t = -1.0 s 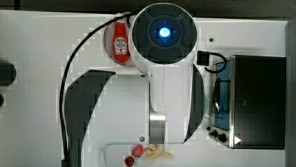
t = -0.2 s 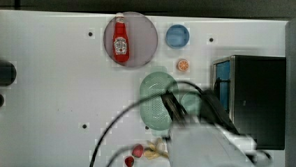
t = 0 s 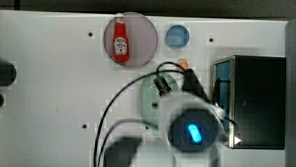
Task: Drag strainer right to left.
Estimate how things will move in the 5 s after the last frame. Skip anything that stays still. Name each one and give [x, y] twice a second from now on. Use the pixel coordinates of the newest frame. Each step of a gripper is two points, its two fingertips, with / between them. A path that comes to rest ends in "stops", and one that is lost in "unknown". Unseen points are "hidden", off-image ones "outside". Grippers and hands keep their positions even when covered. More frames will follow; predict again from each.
green oval strainer: [159, 101] [159, 101] [159, 101] [157, 100] [149, 100] [137, 99] [116, 100] [101, 100] [85, 99] [72, 97] [63, 96]
gripper: [176, 113]/[162, 88] [153, 123]/[147, 104] [151, 107]/[148, 89] [147, 110]/[145, 91] [135, 112]/[132, 94] [123, 110]/[122, 92] [101, 109]/[101, 90] [87, 109]/[88, 90] [70, 107]/[71, 89] [61, 105]/[63, 87] [51, 103]/[52, 84]

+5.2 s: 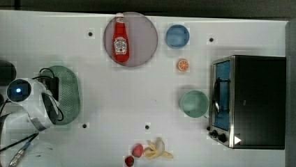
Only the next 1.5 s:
gripper: [49, 106]/[50, 87] [62, 108]/[56, 87] [137, 76]/[121, 45] [236, 116]/[223, 82]

